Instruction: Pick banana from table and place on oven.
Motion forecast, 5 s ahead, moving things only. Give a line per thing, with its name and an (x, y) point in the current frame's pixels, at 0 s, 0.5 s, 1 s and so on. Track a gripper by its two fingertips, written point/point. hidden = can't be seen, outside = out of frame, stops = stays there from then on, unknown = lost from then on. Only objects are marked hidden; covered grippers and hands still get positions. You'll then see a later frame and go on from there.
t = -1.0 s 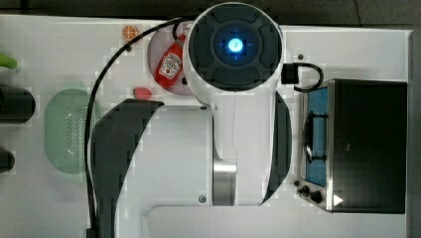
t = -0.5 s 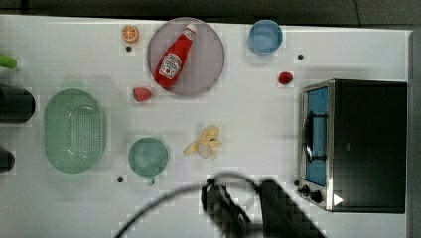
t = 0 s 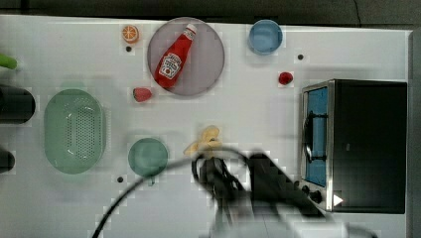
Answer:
peeled toy banana: (206, 143) (206, 143) (206, 143) hidden (206, 143) hidden hidden hidden hidden (281, 127) (345, 141)
gripper: (257, 205)/(221, 167) (231, 163)/(206, 139) (225, 159)/(203, 138) (216, 152)/(197, 134) (216, 156)/(199, 137) (205, 152)/(197, 144) (205, 144)/(198, 136) (212, 128)/(203, 117) (232, 144)/(221, 128) (297, 135)/(286, 120) (366, 146)/(355, 135)

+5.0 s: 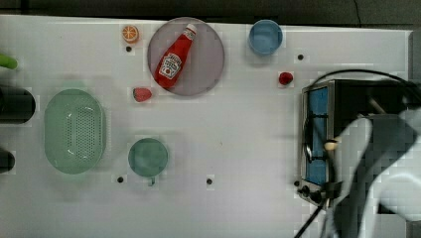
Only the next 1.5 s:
peeled toy banana: (351, 142) (375, 153) (369, 153) hidden
gripper: (370, 148)/(359, 138) (413, 163)/(393, 147) (418, 169)/(386, 144) (385, 154)/(351, 129)

